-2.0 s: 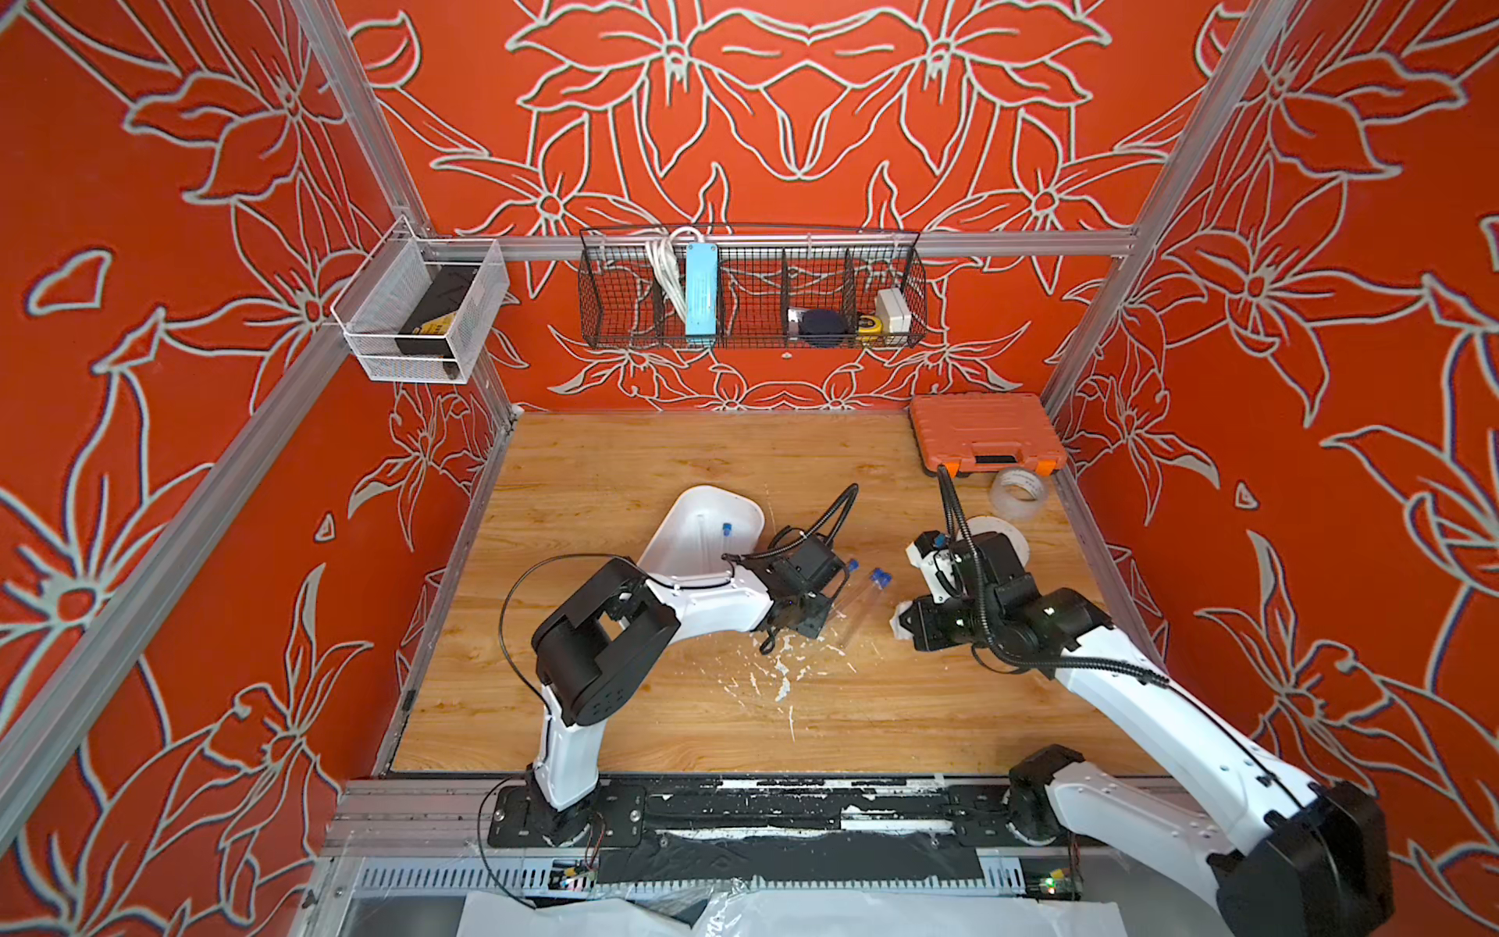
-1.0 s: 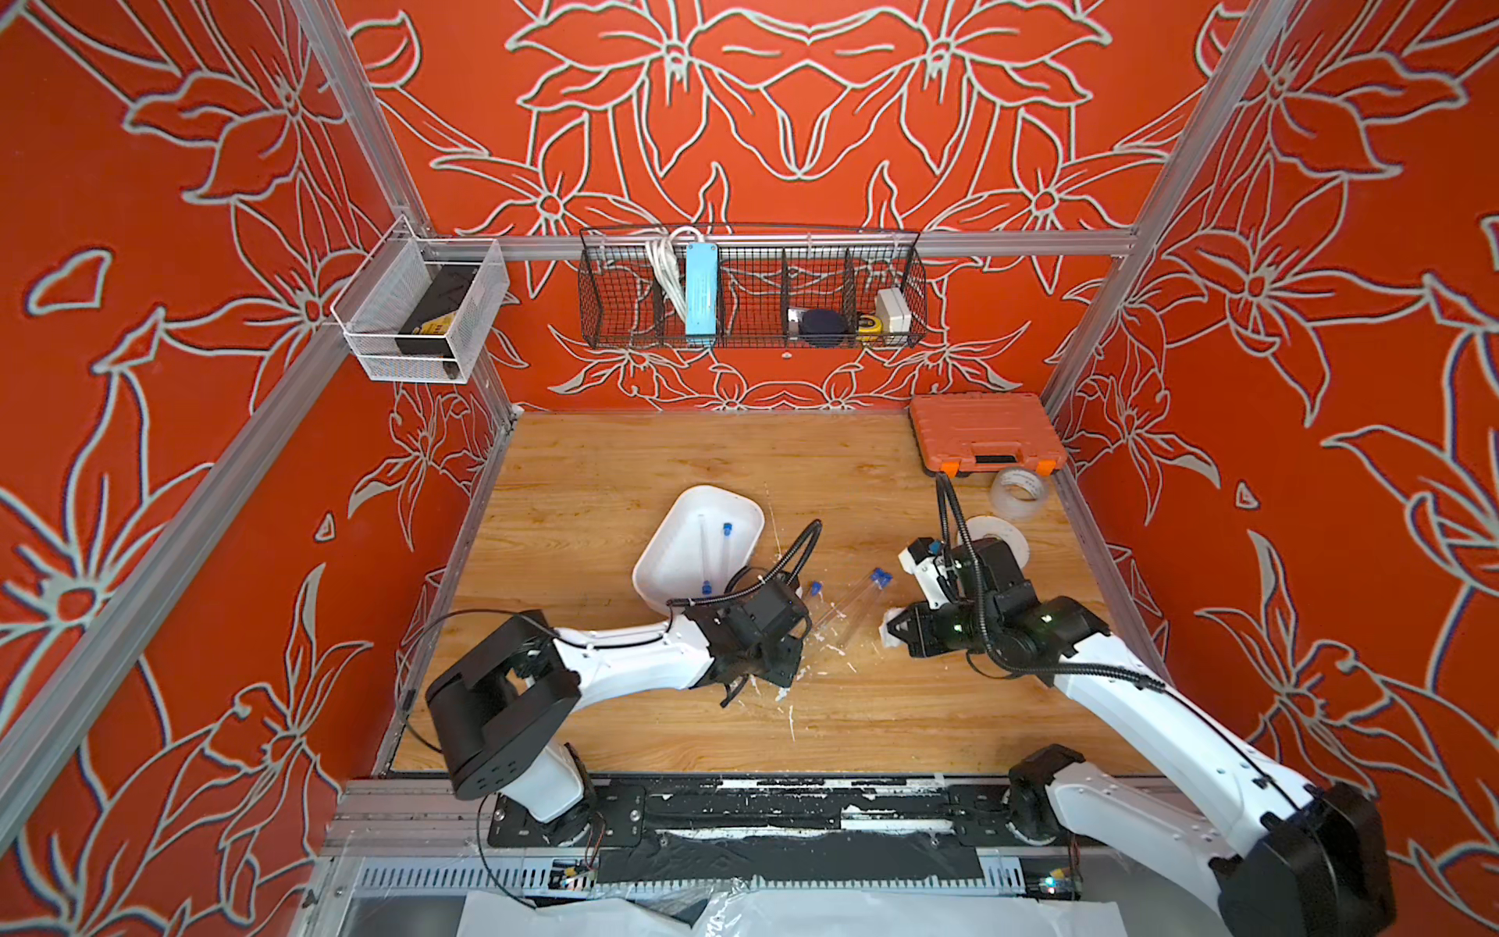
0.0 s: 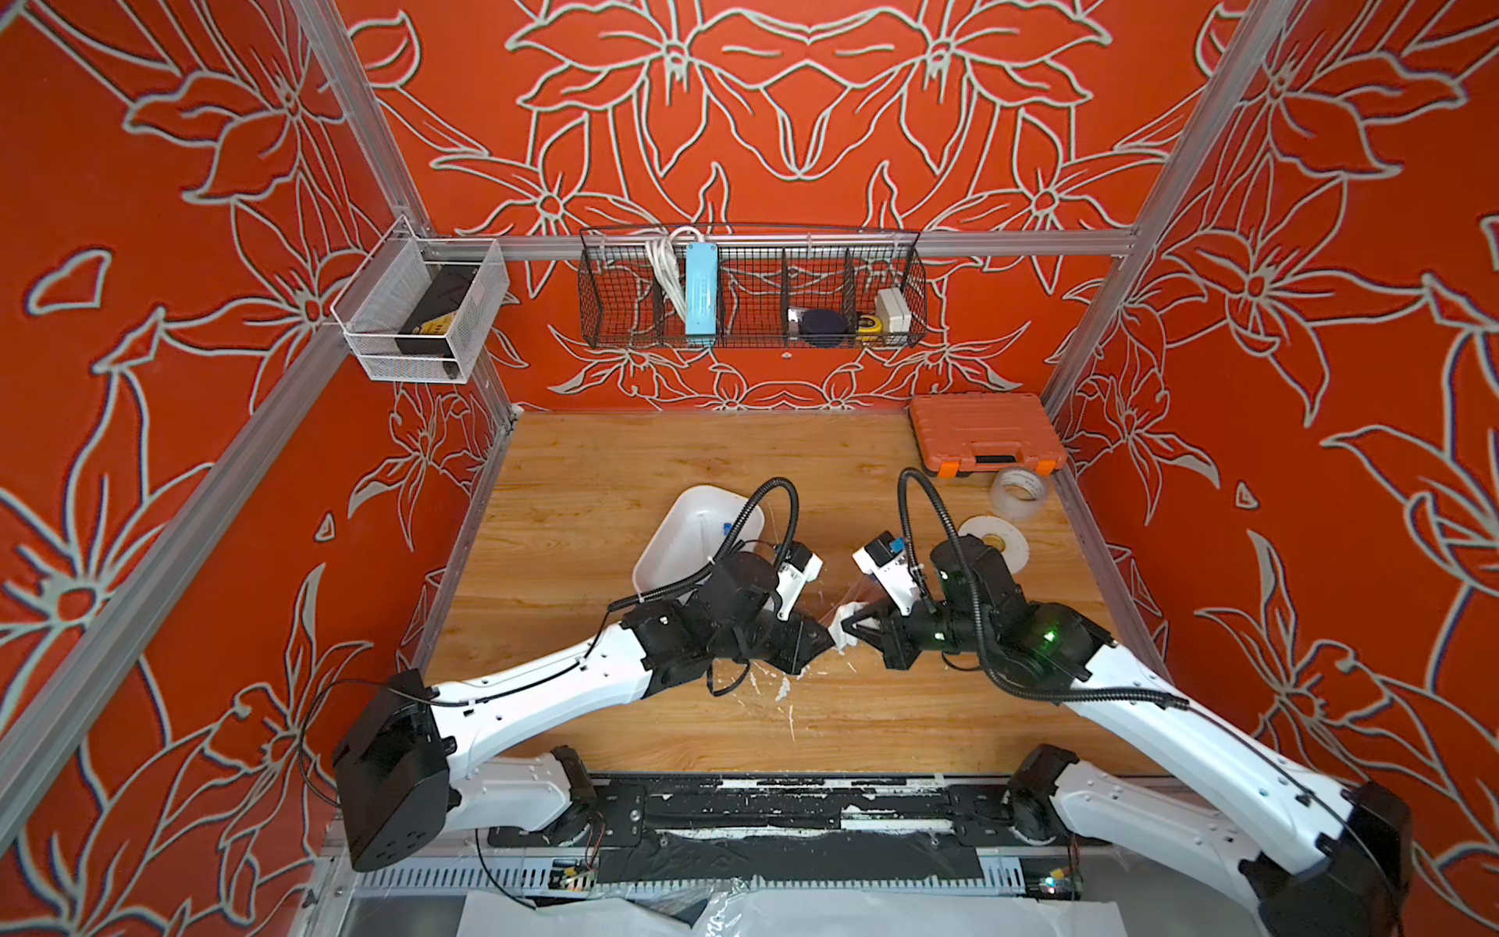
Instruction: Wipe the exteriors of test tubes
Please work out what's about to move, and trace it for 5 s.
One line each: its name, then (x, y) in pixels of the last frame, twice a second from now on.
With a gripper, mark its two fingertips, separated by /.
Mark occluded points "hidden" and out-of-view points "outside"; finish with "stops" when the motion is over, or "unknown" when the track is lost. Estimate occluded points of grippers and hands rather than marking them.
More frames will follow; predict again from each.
white wipe cloth: (846, 625) (845, 601) (847, 579) (840, 580) (848, 588) (850, 590) (854, 590) (857, 590) (861, 596) (852, 604) (840, 614)
blue-capped test tube: (848, 595) (840, 599) (831, 604) (818, 608) (780, 632) hidden hidden hidden (803, 647) (813, 638) (826, 626)
left gripper: (827, 635)/(831, 642) (821, 633)/(826, 640) (814, 630)/(819, 637) (800, 633)/(805, 640) (763, 670)/(772, 675) (773, 672)/(782, 679) (782, 671)/(792, 678) (789, 675)/(799, 682) (793, 676)/(804, 682) (803, 668)/(812, 674) (814, 655)/(820, 663)
right gripper: (841, 621)/(843, 628) (843, 597)/(844, 605) (848, 575)/(848, 584) (847, 580)/(849, 589) (853, 586)/(855, 595) (855, 590)/(857, 599) (858, 590)/(861, 600) (862, 590)/(864, 600) (866, 598)/(868, 607) (855, 607)/(858, 616) (840, 616)/(843, 625)

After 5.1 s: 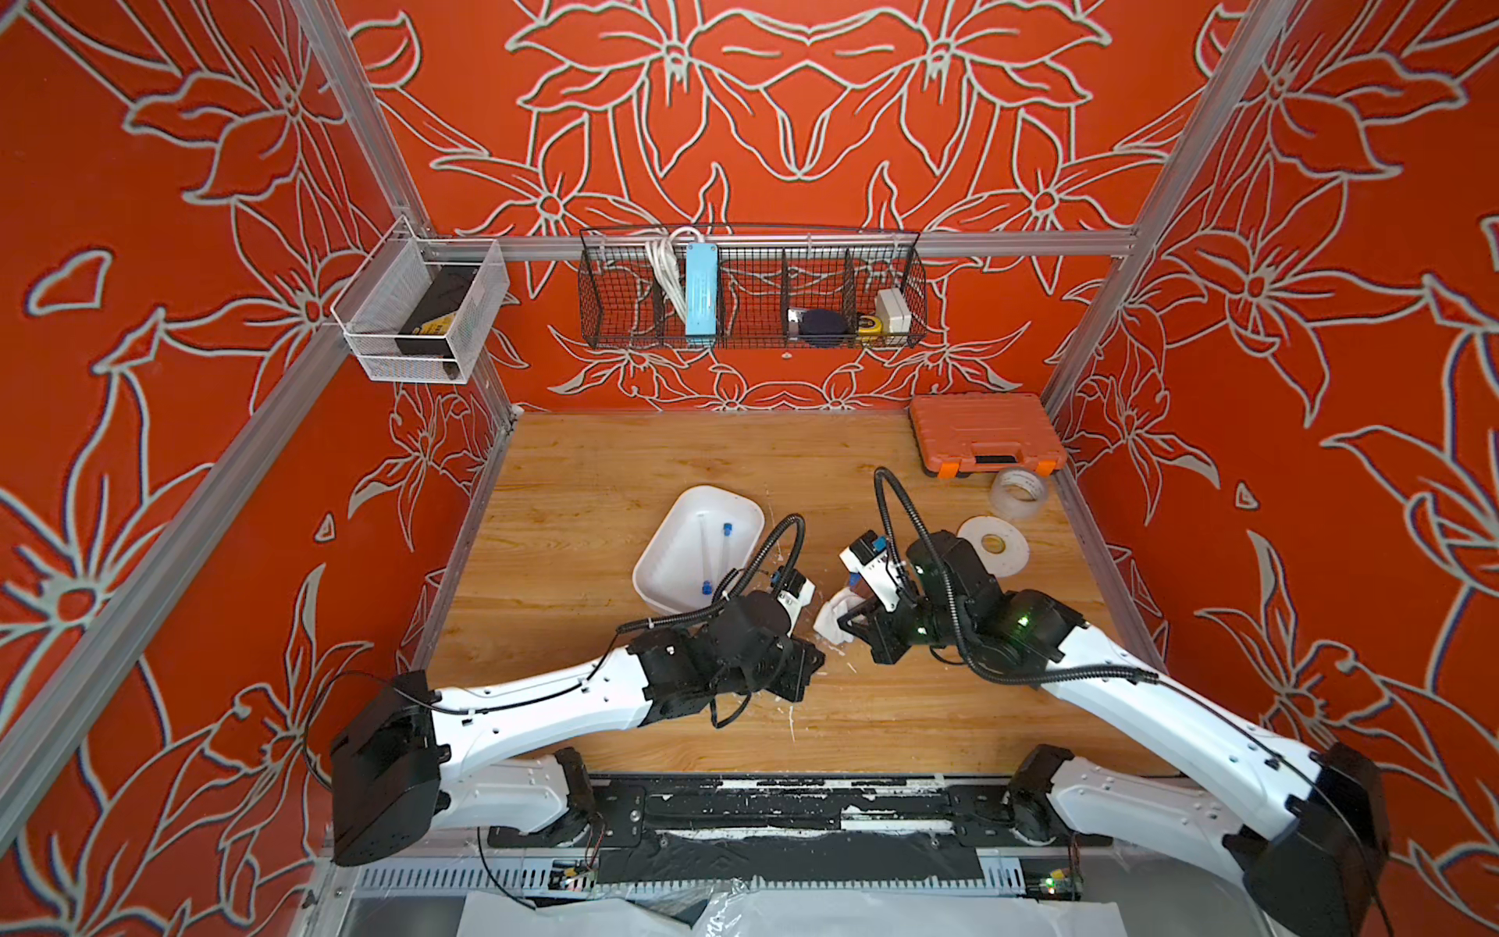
white wipe cloth: (836, 616) (839, 611) (852, 584) (855, 567) (848, 562) (834, 572) (815, 597) (819, 587) (832, 560) (820, 584) (806, 598)
right gripper: (836, 618)/(839, 628) (835, 615)/(838, 625) (846, 587)/(848, 597) (849, 569)/(852, 578) (844, 565)/(846, 574) (832, 575)/(835, 585) (815, 601)/(818, 610) (822, 589)/(824, 598) (836, 560)/(838, 570) (821, 586)/(824, 595) (811, 598)/(813, 608)

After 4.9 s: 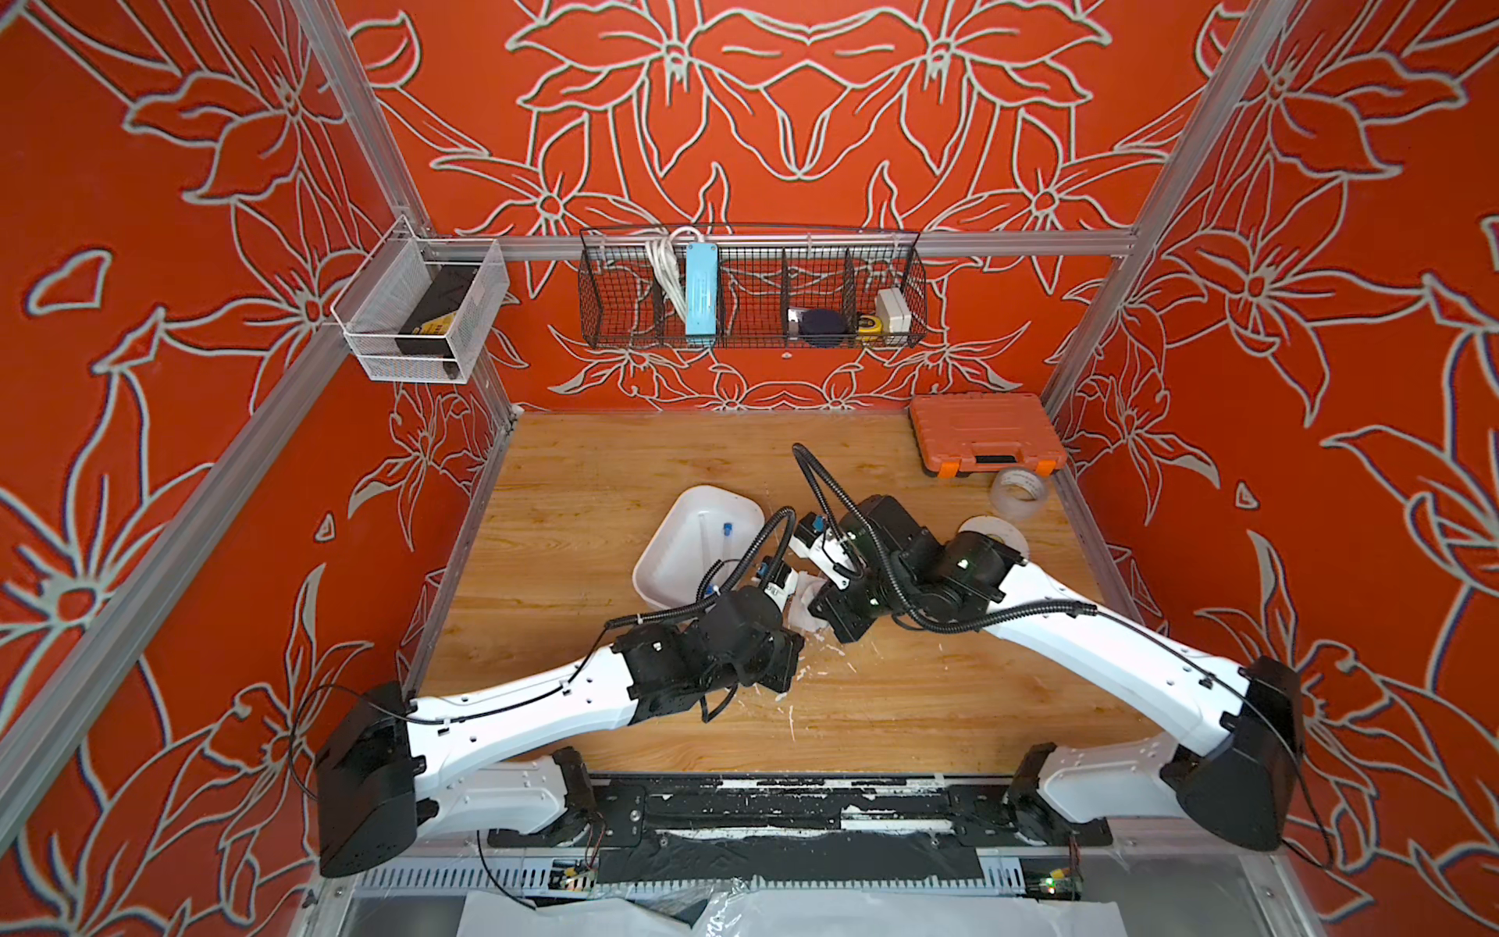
white wipe cloth: (803, 604) (818, 575) (824, 560) (819, 594) (837, 579) (850, 541) (861, 511) (876, 529) (883, 569) (897, 587) (918, 588)
blue-capped test tube: (808, 602) (810, 600) (811, 597) (816, 590) (825, 584) (829, 581) (813, 570) (785, 546) hidden hidden (710, 556)
left gripper: (799, 635)/(803, 644) (799, 635)/(803, 644) (799, 632)/(804, 641) (804, 621)/(809, 628) (817, 623)/(820, 630) (822, 629)/(824, 638) (805, 616)/(809, 625) (756, 587)/(763, 595) (712, 578)/(726, 583) (739, 572)/(756, 580) (820, 595)/(833, 608)
right gripper: (808, 604)/(810, 614) (820, 575)/(822, 585) (824, 563)/(827, 572) (823, 601)/(825, 610) (832, 584)/(834, 594) (845, 545)/(847, 555) (859, 517)/(861, 526) (871, 533)/(874, 542) (880, 570)/(882, 580) (897, 584)/(899, 593) (919, 584)/(921, 594)

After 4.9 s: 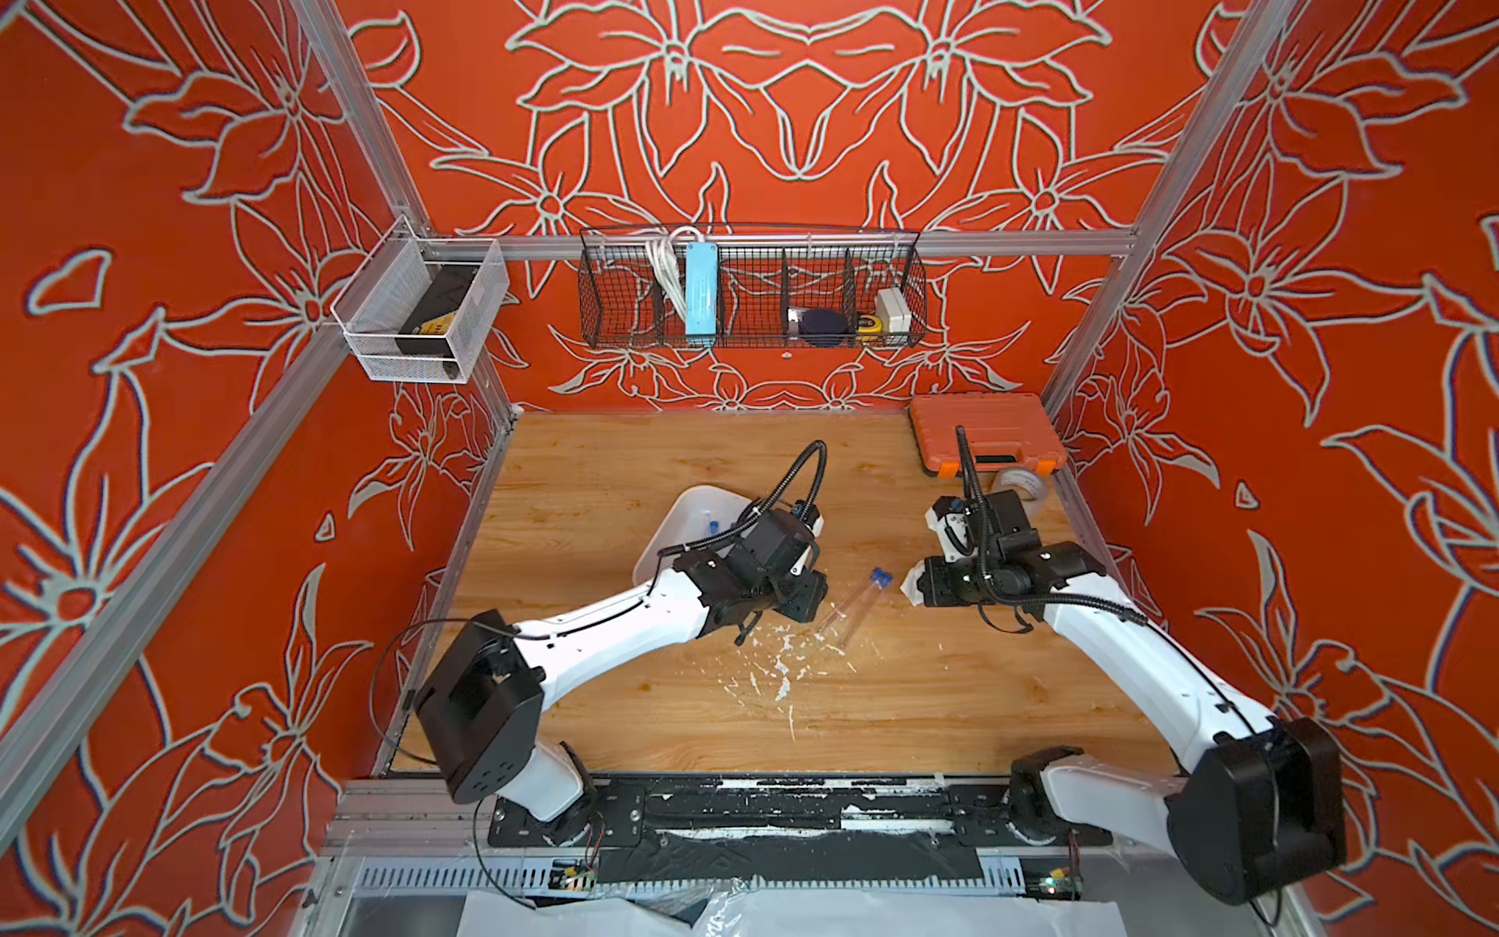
white wipe cloth: (916, 583) (920, 595) (917, 595) (909, 597) (875, 613) (841, 632) (839, 597) (827, 600) (816, 602) (817, 579) (811, 578)
blue-capped test tube: (850, 604) (850, 605) (848, 606) (845, 602) (844, 607) (839, 618) (827, 614) (820, 608) (813, 602) stops
left gripper: (815, 581)/(827, 595) (827, 618)/(842, 629) (827, 623)/(840, 633) (827, 625)/(837, 634) (826, 635)/(832, 644) (822, 647)/(827, 654) (813, 649)/(817, 656) (806, 642)/(811, 649) (799, 635)/(804, 642) stops
right gripper: (916, 579)/(918, 588) (922, 593)/(924, 602) (919, 593)/(922, 602) (911, 595)/(913, 605) (875, 611)/(878, 619) (839, 632)/(841, 640) (839, 597)/(841, 607) (827, 601)/(829, 610) (816, 604)/(818, 614) (817, 578)/(819, 587) (807, 577)/(810, 586)

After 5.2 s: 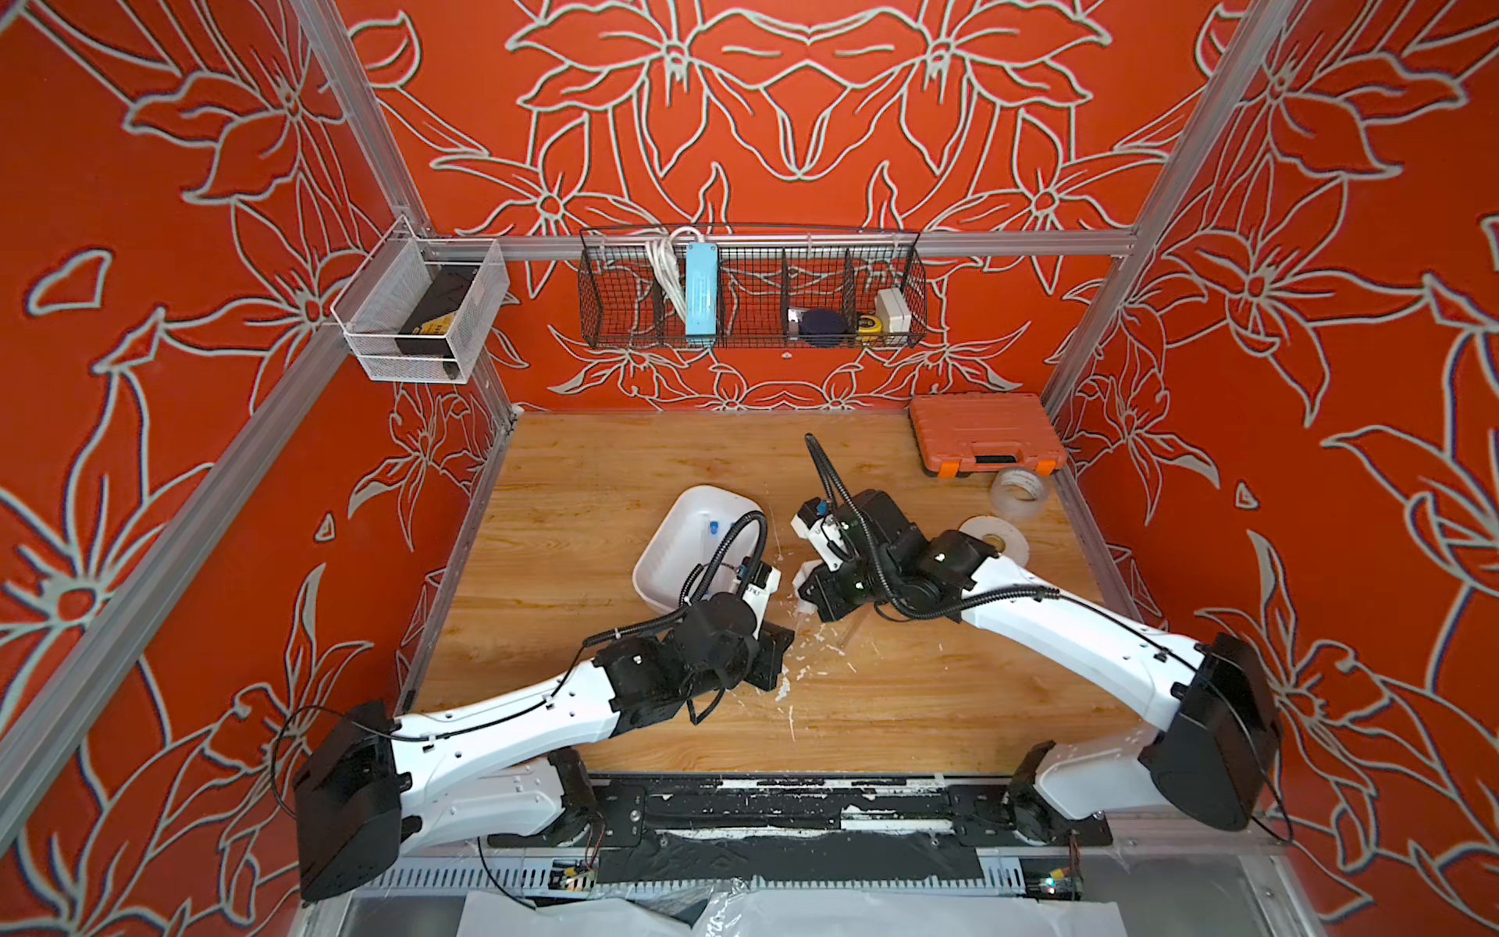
white wipe cloth: (806, 588) (813, 576) (817, 571) (816, 575) (815, 579) (821, 575) (854, 569) (869, 575) stops
left gripper: (789, 628)/(794, 637) (788, 626)/(793, 634) (791, 623)/(796, 631) (802, 619)/(807, 626) (813, 614)/(817, 621) (814, 616)/(819, 625) (809, 606)/(816, 615) (801, 588)/(809, 596) (789, 580)/(799, 587) (777, 581)/(786, 588) (776, 585)/(784, 594)
right gripper: (799, 588)/(801, 597) (809, 575)/(811, 584) (814, 569)/(817, 578) (812, 574)/(815, 583) (810, 579)/(813, 588) (827, 573)/(829, 582) (859, 567)/(861, 575) (874, 573)/(876, 581) stops

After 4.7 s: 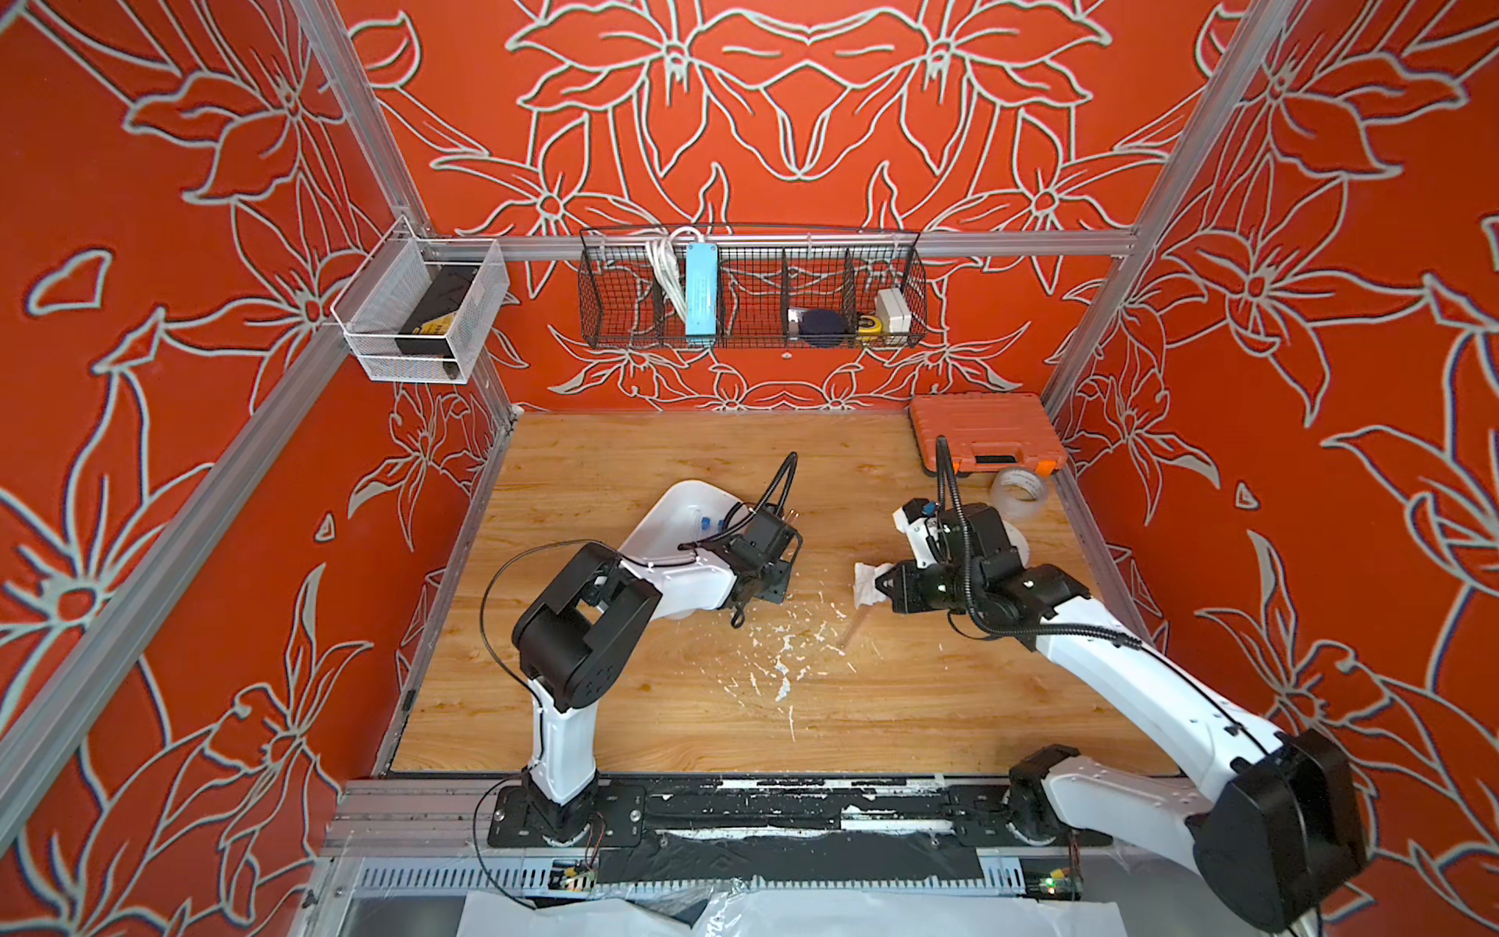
white wipe cloth: (871, 581) (869, 581) (860, 593) (860, 595) (860, 595) (857, 597) (850, 601) (831, 602) stops
blue-capped test tube: hidden hidden (794, 553) hidden hidden hidden (813, 579) (820, 584) (826, 594) stops
left gripper: (773, 581)/(782, 588) (778, 588)/(785, 597) (799, 567)/(803, 576) (785, 583)/(792, 593) (782, 583)/(792, 590) (787, 587)/(795, 595) (798, 597)/(803, 606) (803, 612)/(807, 619) stops
right gripper: (876, 579)/(878, 588) (874, 579)/(876, 588) (864, 588)/(867, 597) (864, 590)/(867, 600) (864, 590)/(867, 600) (861, 593)/(864, 601) (854, 598)/(857, 606) (835, 600)/(838, 607) (819, 583)/(819, 591) (809, 587)/(811, 595) (815, 597)/(817, 607)

